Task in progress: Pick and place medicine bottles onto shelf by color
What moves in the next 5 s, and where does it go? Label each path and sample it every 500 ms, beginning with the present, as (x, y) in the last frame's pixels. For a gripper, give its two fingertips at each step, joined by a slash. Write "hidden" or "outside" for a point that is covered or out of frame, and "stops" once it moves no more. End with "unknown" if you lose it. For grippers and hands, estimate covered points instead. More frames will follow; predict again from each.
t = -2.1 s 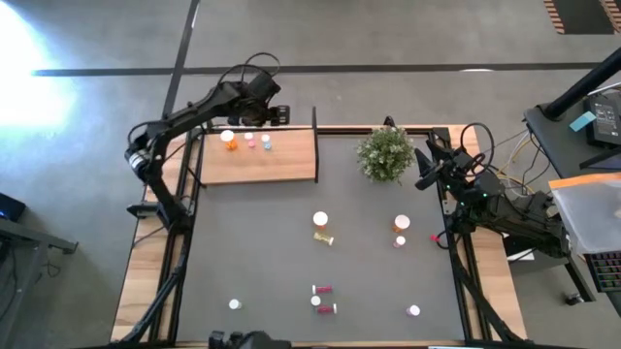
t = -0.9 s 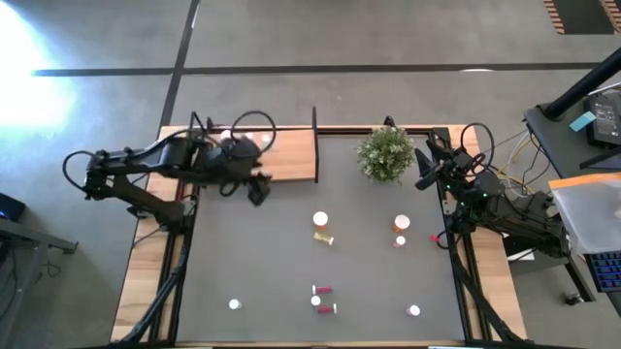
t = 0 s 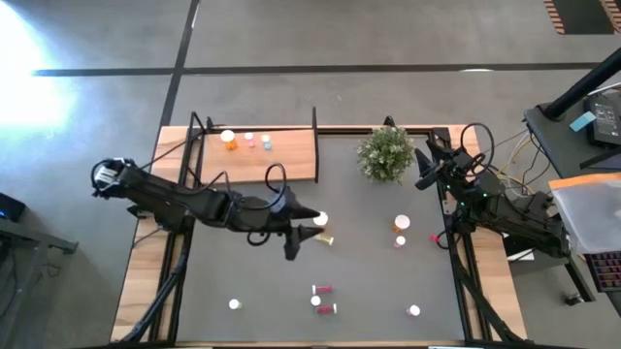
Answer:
large orange bottle with white cap: (320, 222) (320, 222) hidden (320, 222) (320, 222) (319, 221) (319, 220) (318, 218) (312, 210) (275, 192) (253, 179)
robot's left gripper: (321, 215)/(325, 229) (331, 204)/(336, 218) (338, 204)/(344, 217) (323, 202)/(335, 217) (318, 206)/(328, 222) (319, 209)/(330, 224) (320, 209)/(327, 218) (320, 207)/(327, 216) (311, 199)/(319, 208) (270, 181)/(280, 188) (238, 165)/(249, 169)

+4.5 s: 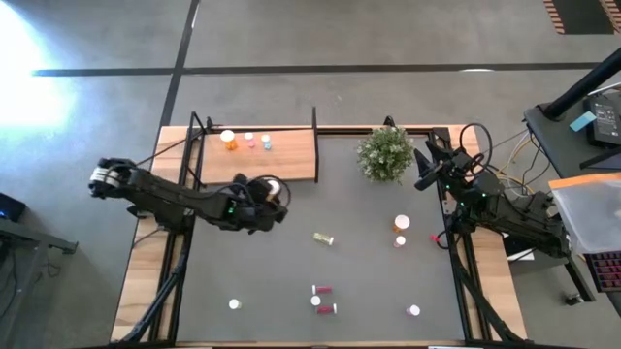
large orange bottle with white cap: (275, 192) (253, 179) (232, 167) stops
robot's left gripper: (270, 181)/(280, 188) (238, 165)/(249, 169) (226, 159)/(237, 161) (222, 157)/(233, 157) (220, 156)/(232, 156) (222, 159)/(237, 160) (223, 157)/(240, 159) (222, 151)/(240, 155) (227, 139)/(246, 145) (235, 141)/(253, 148) (230, 150)/(248, 156)

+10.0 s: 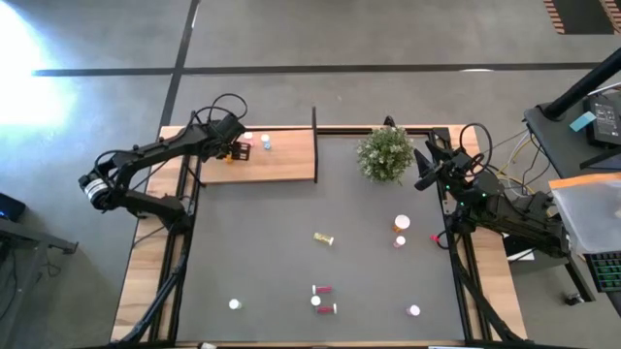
robot's left gripper: (220, 148)/(233, 150) (221, 146)/(234, 148) (217, 139)/(234, 142) (245, 113)/(259, 118) (272, 107)/(281, 119) (286, 102)/(290, 117) (298, 95)/(300, 111) (294, 90)/(295, 106) stops
robot's right gripper: (414, 151)/(424, 142) (414, 151)/(424, 142) (414, 151)/(424, 142) (414, 151)/(424, 142) (414, 151)/(424, 142) (420, 146)/(434, 136) (419, 146)/(433, 137) (429, 138)/(426, 143) (427, 139)/(426, 143) (428, 139)/(428, 140) (421, 140)/(426, 140)

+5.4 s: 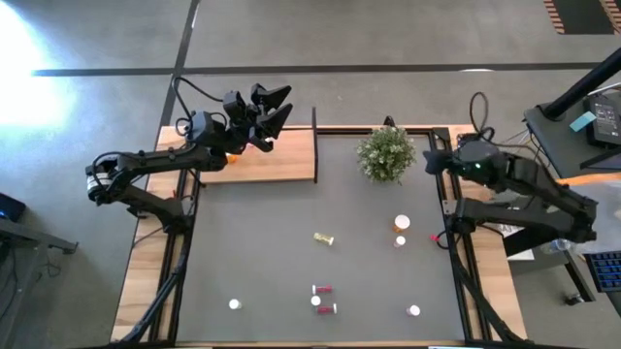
robot's left gripper: (291, 88)/(292, 104) (291, 88)/(292, 104) (289, 85)/(290, 100) (283, 76)/(286, 91) (283, 75)/(286, 90) (278, 73)/(281, 88) (279, 74)/(281, 89) (275, 72)/(277, 87) (274, 78)/(277, 92) (262, 87)/(266, 101) (257, 88)/(260, 102)
robot's right gripper: (416, 153)/(428, 152) (411, 185)/(425, 182) (405, 216)/(420, 213) (398, 241)/(415, 239) (390, 246)/(405, 244) (390, 248)/(404, 245) (391, 248)/(398, 245) (382, 246)/(389, 244) (359, 216)/(364, 214) (335, 203)/(340, 199) (319, 204)/(322, 199)

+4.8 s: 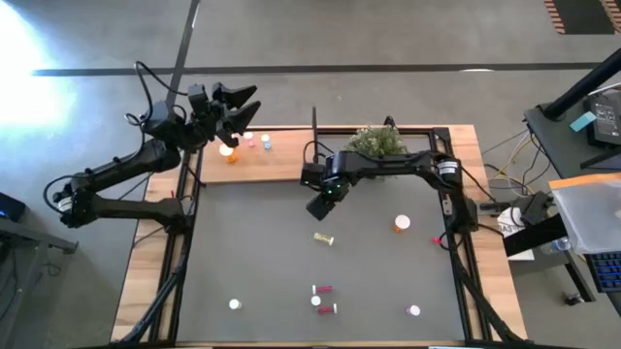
robot's right gripper: (325, 202)/(329, 198) (313, 200)/(316, 196) (313, 200)/(315, 195) (316, 208)/(319, 202) (310, 213)/(312, 207) (300, 212)/(300, 206) (296, 211)/(297, 205) (304, 210)/(307, 205) (305, 210)/(307, 203) (303, 211)/(307, 201) (307, 210)/(311, 199)

